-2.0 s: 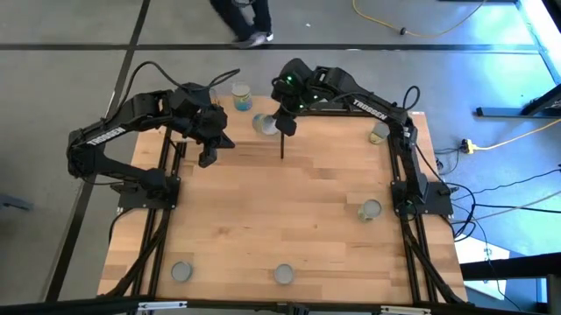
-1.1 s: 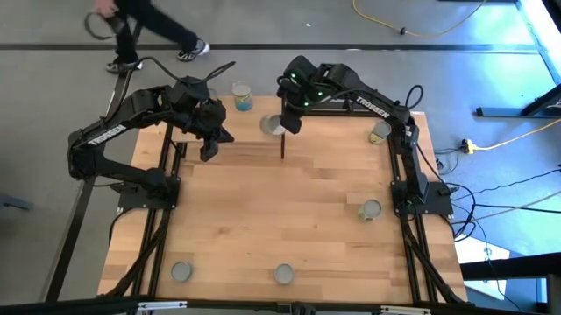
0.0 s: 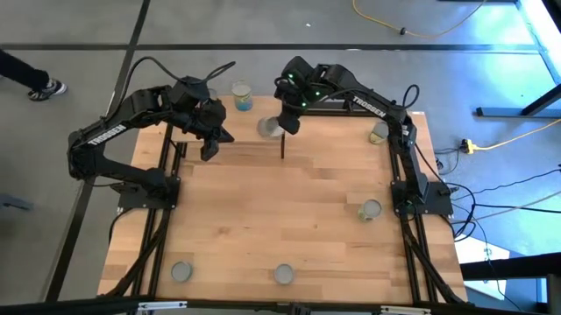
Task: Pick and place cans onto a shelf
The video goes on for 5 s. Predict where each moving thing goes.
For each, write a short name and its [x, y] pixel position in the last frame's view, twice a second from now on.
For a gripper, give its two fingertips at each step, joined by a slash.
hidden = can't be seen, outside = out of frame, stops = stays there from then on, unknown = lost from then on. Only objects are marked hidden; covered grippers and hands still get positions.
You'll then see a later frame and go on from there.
blue and green labelled can: [271, 127] [271, 127] [272, 128] [273, 128] [272, 127] [271, 128] [268, 142] [269, 173] [272, 169] stops
robot's left gripper: [234, 140]/[234, 140] [234, 140]/[234, 140] [234, 140]/[234, 140] [234, 140]/[234, 140] [236, 136]/[236, 136] [237, 134]/[237, 134] [248, 131]/[248, 131] [237, 128]/[237, 128] [234, 128]/[234, 128] [231, 134]/[231, 134] [222, 137]/[222, 137]
robot's right gripper: [278, 121]/[278, 121] [278, 121]/[278, 121] [280, 120]/[280, 120] [280, 120]/[280, 120] [279, 120]/[279, 119] [278, 119]/[278, 118] [274, 116]/[274, 114] [275, 115]/[276, 113] [291, 138]/[291, 138] [299, 176]/[299, 176] [288, 187]/[286, 185]

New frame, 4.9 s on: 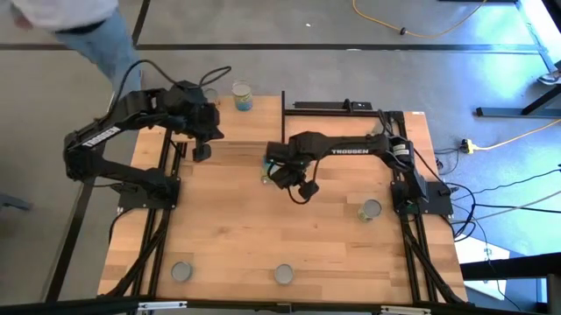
robot's left gripper: [224, 137]/[224, 137] [203, 135]/[203, 135] [193, 135]/[193, 135] stops
robot's right gripper: [289, 185]/[289, 184] [263, 185]/[263, 180] [271, 185]/[271, 179] [270, 184]/[271, 178] [271, 183]/[271, 177] [270, 181]/[271, 176] [267, 178]/[269, 173] [264, 177]/[266, 172] [265, 174]/[266, 169] [266, 172]/[266, 170] [259, 173]/[259, 172]

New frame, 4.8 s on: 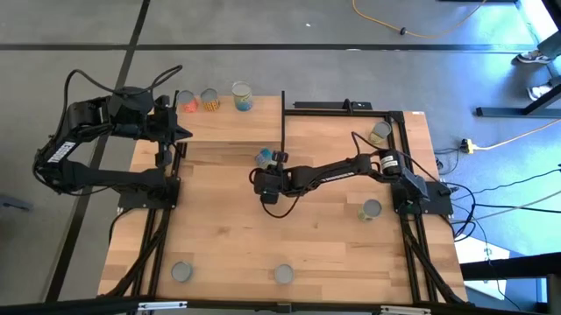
blue and green labelled can: [267, 161] [268, 161] [270, 160] [272, 159] [272, 157] [271, 157] [271, 156] [271, 156] [272, 155] [267, 155] [257, 155]
robot's right gripper: [265, 171]/[265, 169] [267, 178]/[267, 177] [282, 179]/[282, 177] [283, 180]/[282, 174] [281, 171]/[280, 165] [282, 169]/[281, 162] [282, 166]/[281, 160] [281, 168]/[281, 162] [283, 165]/[283, 159] [283, 165]/[283, 159] [267, 168]/[267, 162]

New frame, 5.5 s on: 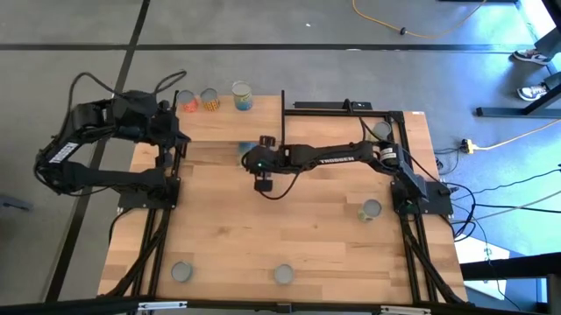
blue and green labelled can: [247, 155] [240, 155] [233, 155] [227, 155] [219, 155] [207, 155] [194, 154] [194, 154] [197, 154] [202, 154] hidden
robot's left gripper: [192, 140]/[192, 140] [206, 160]/[206, 160] [202, 162]/[202, 162] [198, 160]/[198, 160] [198, 160]/[198, 160] [195, 161]/[195, 161] [189, 162]/[189, 162] [193, 167]/[193, 167] [197, 164]/[197, 164] [205, 169]/[206, 169] [205, 167]/[207, 169]
robot's right gripper: [253, 165]/[254, 158] [252, 166]/[252, 160] [237, 170]/[237, 163] [229, 170]/[230, 164] [226, 169]/[226, 163] [225, 164]/[226, 158] [217, 147]/[218, 140] [223, 139]/[224, 132] [243, 122]/[244, 114] [264, 103]/[266, 95] [274, 95]/[276, 86]

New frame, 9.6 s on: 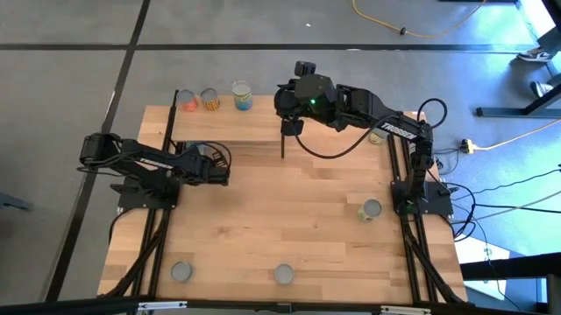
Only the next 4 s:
blue and green labelled can: [196, 155] [207, 163] [219, 171] [230, 179] [211, 192] [195, 205] [190, 214] [192, 223] [193, 222]
robot's left gripper: [204, 160]/[204, 160] [211, 166]/[211, 166] [222, 178]/[223, 178] [227, 199]/[227, 199] [207, 207]/[207, 207] [175, 221]/[175, 221] [179, 226]/[179, 226] [191, 233]/[191, 233] [195, 231]/[196, 233]

